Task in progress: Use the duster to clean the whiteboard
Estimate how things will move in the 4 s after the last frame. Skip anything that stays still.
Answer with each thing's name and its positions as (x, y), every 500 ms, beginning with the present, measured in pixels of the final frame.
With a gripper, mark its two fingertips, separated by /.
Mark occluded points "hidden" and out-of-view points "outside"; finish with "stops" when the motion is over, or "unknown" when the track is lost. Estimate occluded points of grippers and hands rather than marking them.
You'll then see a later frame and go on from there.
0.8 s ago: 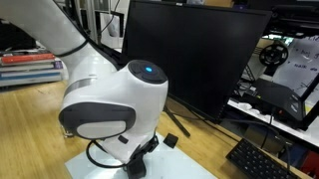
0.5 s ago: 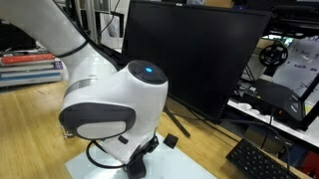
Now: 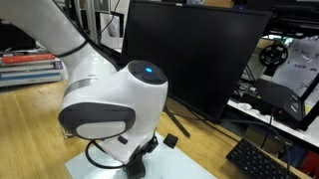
gripper: (125, 159)/(140, 156) (125, 159)/(139, 156) (121, 161)/(136, 157) (106, 162)/(122, 158) (96, 162)/(112, 159) (88, 165)/(105, 162) (78, 170)/(96, 166) outside/(86, 176) (68, 170)/(87, 159)

